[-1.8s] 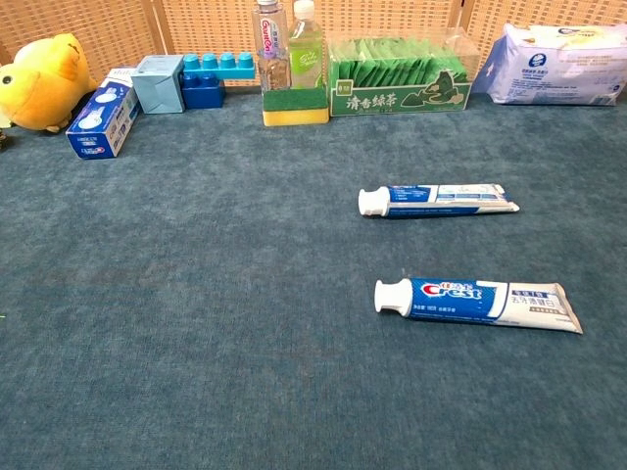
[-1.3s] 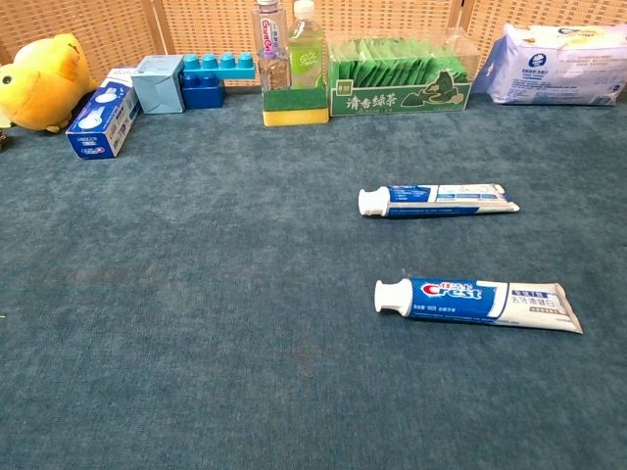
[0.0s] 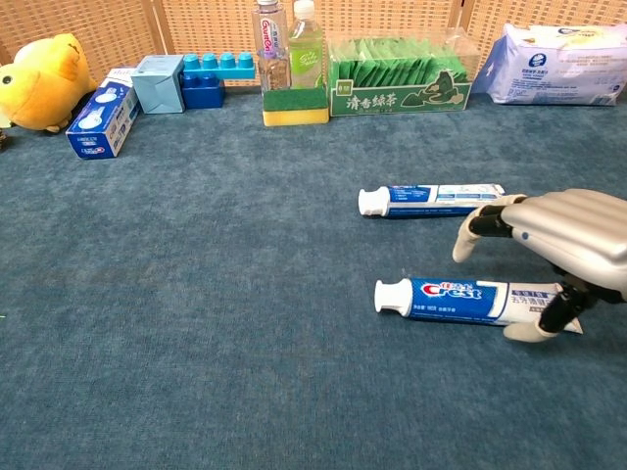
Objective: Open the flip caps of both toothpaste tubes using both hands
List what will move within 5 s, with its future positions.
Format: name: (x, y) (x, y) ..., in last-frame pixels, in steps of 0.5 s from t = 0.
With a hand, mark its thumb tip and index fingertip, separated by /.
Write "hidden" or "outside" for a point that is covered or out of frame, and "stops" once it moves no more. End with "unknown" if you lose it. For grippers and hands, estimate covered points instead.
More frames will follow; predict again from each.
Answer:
Crest toothpaste tube: (478, 304) (475, 300) (462, 278) (463, 278) (463, 273) (473, 260) (488, 242) (475, 237) (445, 236) (412, 220) (400, 216)
left robot hand: outside outside outside outside outside outside outside (21, 179)/(55, 115) (74, 192)/(122, 129) (162, 201)/(202, 157) (226, 202)/(262, 162)
right robot hand: (506, 332)/(458, 258) (487, 319)/(446, 255) (482, 293)/(450, 241) (485, 298)/(456, 257) (472, 291)/(455, 252) (475, 276)/(468, 236) (491, 258)/(489, 214) (479, 254)/(479, 208) (448, 253)/(449, 205) (415, 238)/(421, 191) (403, 234)/(411, 187)

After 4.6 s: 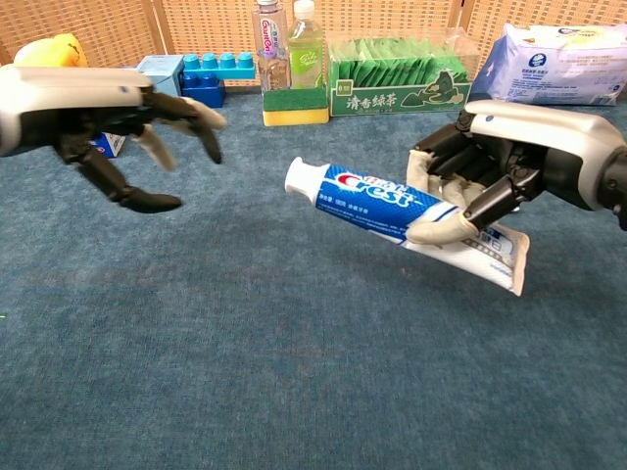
Crest toothpaste tube: (407, 216) (399, 216) (395, 218) (399, 221) (402, 222) (403, 222) (404, 218) (408, 209) (415, 203) (424, 199) (451, 226)
left robot hand: (180, 203)/(218, 162) (238, 202)/(273, 162) (275, 202)/(305, 166) (284, 203)/(309, 171) (286, 201)/(307, 174) (288, 198)/(306, 174) (282, 199)/(298, 175) (268, 192)/(282, 175) (265, 195)/(277, 182) (259, 181)/(276, 168) (171, 146)/(199, 126)
right robot hand: (409, 234)/(416, 188) (402, 234)/(409, 187) (398, 236)/(405, 188) (401, 239)/(408, 191) (403, 241)/(410, 193) (404, 241)/(411, 194) (409, 234)/(419, 191) (415, 225)/(427, 185) (418, 218)/(432, 181) (423, 214)/(440, 178) (452, 240)/(466, 205)

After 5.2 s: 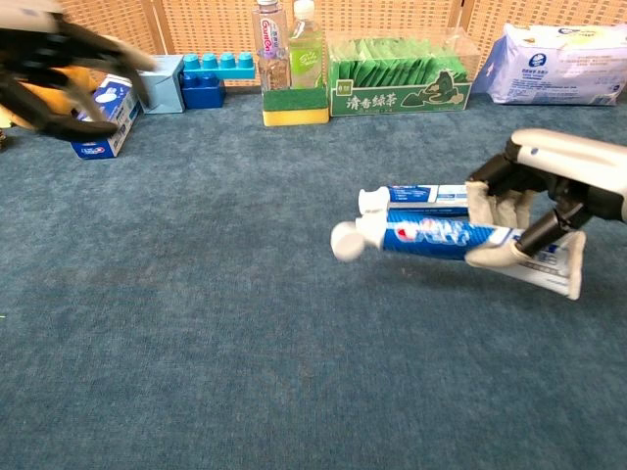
Crest toothpaste tube: (466, 245) (476, 276) (476, 283) stops
Crest toothpaste tube: (437, 200) (437, 200) (437, 200) (437, 200) (437, 200) (437, 200) (437, 200) (437, 200) (435, 201) (430, 194) (452, 194)
left robot hand: (116, 129)/(148, 105) (0, 108)/(35, 81) outside outside outside outside outside outside outside outside outside
right robot hand: (468, 258)/(480, 223) (492, 266)/(482, 239) (511, 234)/(484, 203) (510, 205)/(470, 146) (493, 194)/(442, 126) (450, 204)/(407, 148) (447, 209)/(417, 171) (453, 212)/(425, 179) (449, 211)/(428, 185) (438, 201)/(423, 174) (458, 200)/(449, 170)

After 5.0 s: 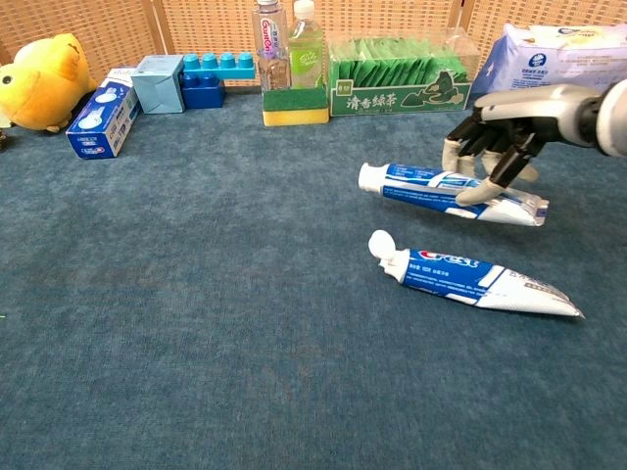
Crest toothpaste tube: (452, 194) (453, 196) (422, 196) (405, 202) (396, 201) (387, 201) (386, 198) (391, 192) (398, 183) (403, 178) (408, 172)
left robot hand: outside (72, 147)/(113, 98) (193, 164)/(229, 119) (248, 164)/(280, 128) (270, 174)/(302, 139) (286, 175)/(314, 146) (298, 174)/(320, 150) (297, 171)/(311, 148) (294, 170)/(310, 142) (297, 165)/(310, 138) (295, 160)/(306, 135)
right robot hand: (458, 200)/(449, 170) (461, 202)/(452, 170) (431, 203)/(423, 169) (416, 209)/(408, 176) (406, 208)/(399, 176) (398, 209)/(391, 177) (396, 205)/(391, 173) (399, 196)/(395, 166) (406, 186)/(403, 160) (411, 179)/(408, 155) (417, 172)/(416, 149)

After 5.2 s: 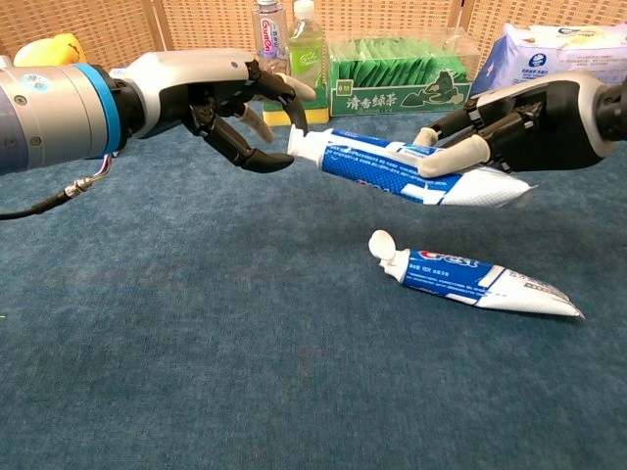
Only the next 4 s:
Crest toothpaste tube: (409, 169) (416, 162) (422, 163) (432, 176) (436, 182) (431, 209) stops
left robot hand: (293, 159)/(303, 134) (282, 160)/(291, 137) (258, 141)/(278, 119) (110, 76)/(142, 44) (0, 83)/(19, 45) outside outside outside outside
right robot hand: (419, 168)/(419, 147) (425, 159)/(429, 139) (431, 158)/(438, 139) (442, 171)/(448, 149) (467, 138)/(461, 130) (535, 112)/(514, 96) (607, 106)/(583, 67) outside outside

